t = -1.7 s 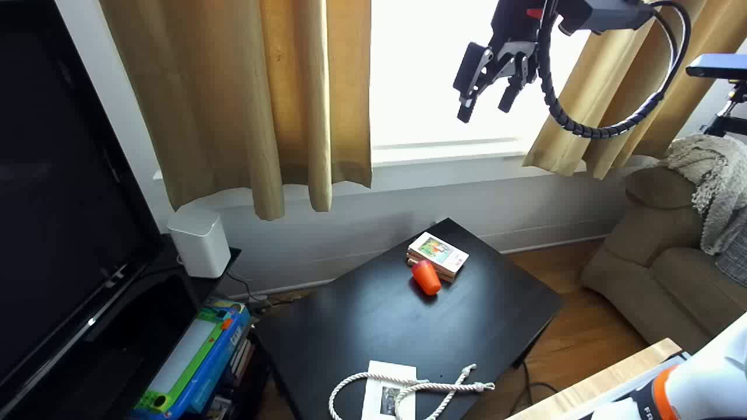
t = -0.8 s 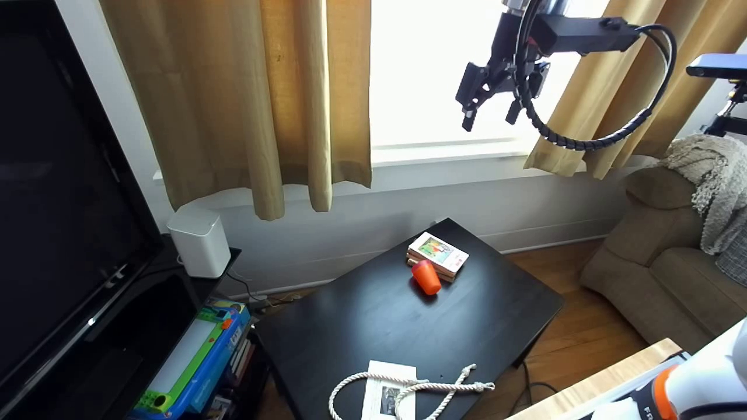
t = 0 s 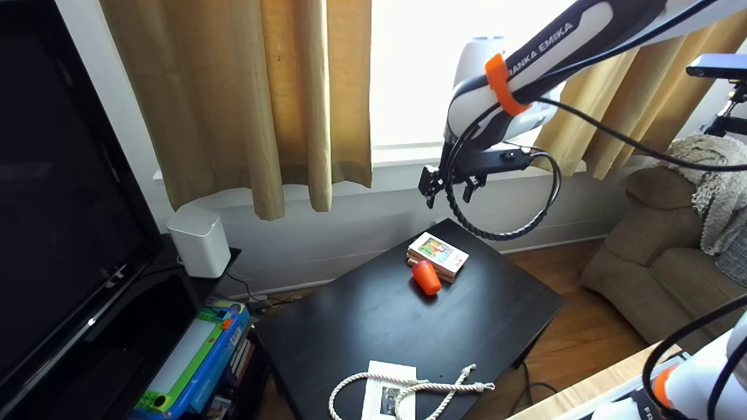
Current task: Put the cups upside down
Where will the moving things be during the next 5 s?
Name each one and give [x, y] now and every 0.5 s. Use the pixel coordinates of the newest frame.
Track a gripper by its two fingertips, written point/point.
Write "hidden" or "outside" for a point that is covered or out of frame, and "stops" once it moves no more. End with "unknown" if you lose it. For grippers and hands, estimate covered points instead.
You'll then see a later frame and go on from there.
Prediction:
gripper: [465, 200]/[432, 206] [457, 214]/[426, 220] [463, 219]/[431, 225] [465, 246]/[437, 253] [458, 268]/[432, 274] [464, 262]/[438, 268] [452, 270]/[428, 275] [443, 273]/[419, 279] [437, 273]/[415, 279] stops

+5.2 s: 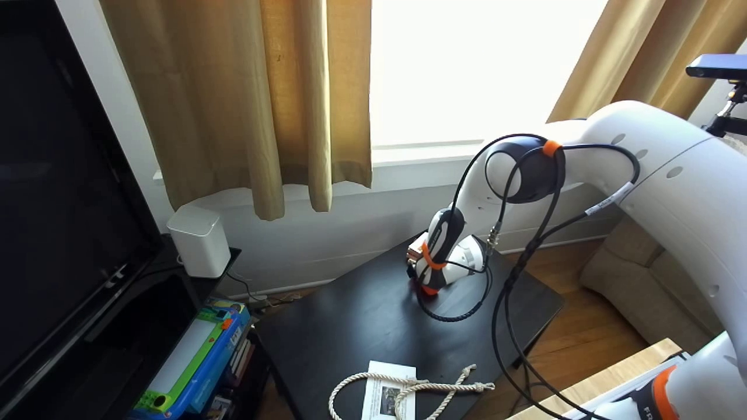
orange plastic cup: [426, 279] [427, 281] [427, 286] [427, 292] [428, 299] [428, 307] [430, 313] [432, 320] [436, 324] stops
gripper: [434, 273]/[414, 279] [434, 274]/[416, 279] [434, 280]/[416, 282] [441, 294]/[421, 292] [442, 311]/[421, 304] [441, 313]/[419, 306] [441, 321]/[419, 312] [444, 329]/[421, 318] [450, 331]/[427, 320] stops

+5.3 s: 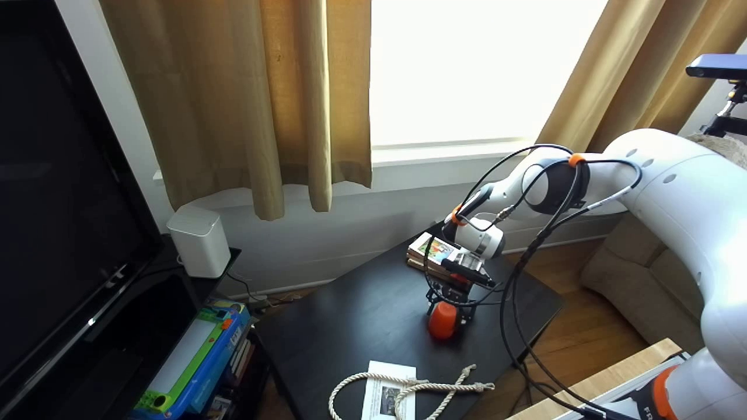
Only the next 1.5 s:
gripper: [457, 330]/[431, 317] [457, 318]/[432, 307] [457, 287]/[431, 281] [448, 258]/[422, 255]

